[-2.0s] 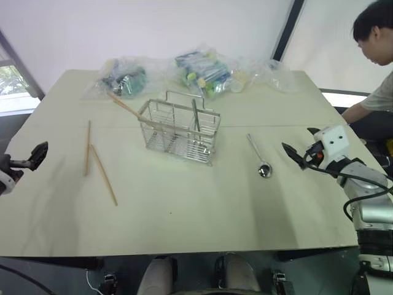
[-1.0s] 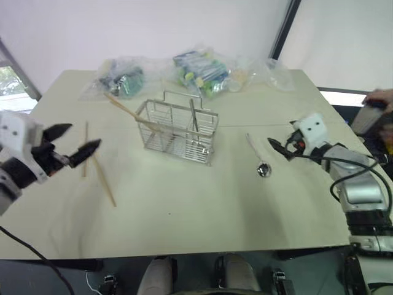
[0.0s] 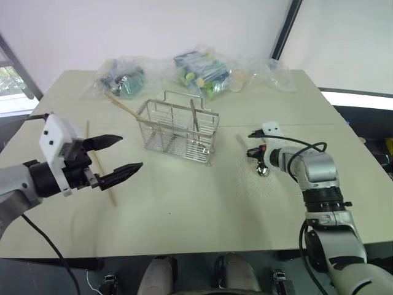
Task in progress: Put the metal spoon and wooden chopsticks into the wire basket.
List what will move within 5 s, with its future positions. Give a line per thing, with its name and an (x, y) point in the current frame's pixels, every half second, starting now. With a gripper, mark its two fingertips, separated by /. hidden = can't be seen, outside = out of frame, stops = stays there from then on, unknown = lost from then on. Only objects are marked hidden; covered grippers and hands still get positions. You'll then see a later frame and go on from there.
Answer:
metal spoon: (255, 157) (257, 133) (222, 55) (194, 94) (198, 135) stops
left gripper: (123, 138)/(143, 163) (122, 130)/(144, 156) (120, 116)/(143, 141) (117, 110)/(141, 134) (113, 107)/(137, 131) (107, 101)/(133, 125) (63, 93)/(95, 113) (38, 120)/(46, 121) (76, 134)/(88, 135) (81, 132)/(99, 131) (82, 139)/(101, 138)
right gripper: (247, 152)/(249, 136) (252, 130)/(258, 122) (218, 53)/(223, 52) (187, 80)/(195, 80) (190, 73)/(210, 73) (213, 28)/(232, 26) (227, 93)/(243, 72) (233, 142)/(245, 116) (224, 150)/(236, 124) (225, 150)/(239, 126) (228, 149)/(244, 125)

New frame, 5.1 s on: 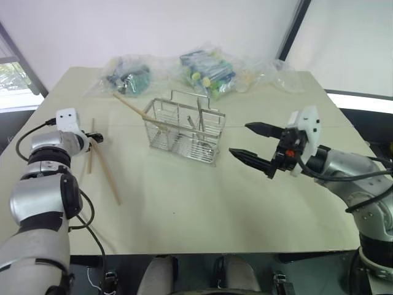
wooden chopstick: (87, 148) (87, 148) (88, 146) (98, 101) (114, 29) (137, 34) (163, 90) (161, 98) stops
left gripper: (82, 140)/(101, 139) (87, 144)/(95, 144) (87, 144)/(90, 144) (90, 89)/(94, 89) (97, 0)/(101, 0) (129, 0)/(133, 0) (157, 14)/(164, 12) (134, 15)/(155, 1) (55, 43)/(79, 50) (77, 133)/(98, 133) (97, 151)/(113, 149)
right gripper: (229, 149)/(245, 125) (231, 149)/(247, 127) (232, 148)/(248, 125) (233, 148)/(250, 125) (233, 146)/(251, 124) (238, 144)/(258, 123) (244, 141)/(266, 122) (243, 140)/(265, 120) (235, 145)/(253, 122) (236, 170)/(246, 140) (235, 171)/(246, 142)

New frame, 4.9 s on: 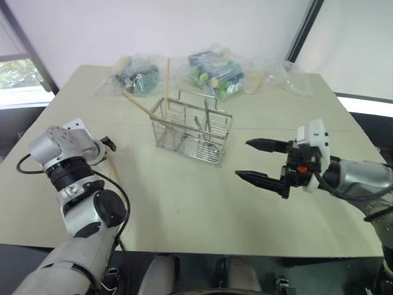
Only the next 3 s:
wooden chopstick: (104, 175) (115, 173) (110, 157) (99, 36) (152, 40) (175, 65) (171, 98)
left gripper: (96, 150)/(115, 149) (101, 153)/(105, 152) (93, 134)/(98, 133) outside (141, 2)/(146, 1) (168, 9)/(179, 10) (141, 14)/(171, 22)
right gripper: (235, 172)/(246, 142) (236, 169)/(248, 140) (235, 163)/(248, 135) (234, 160)/(247, 130) (235, 155)/(250, 128) (238, 153)/(255, 127) (239, 152)/(257, 126)

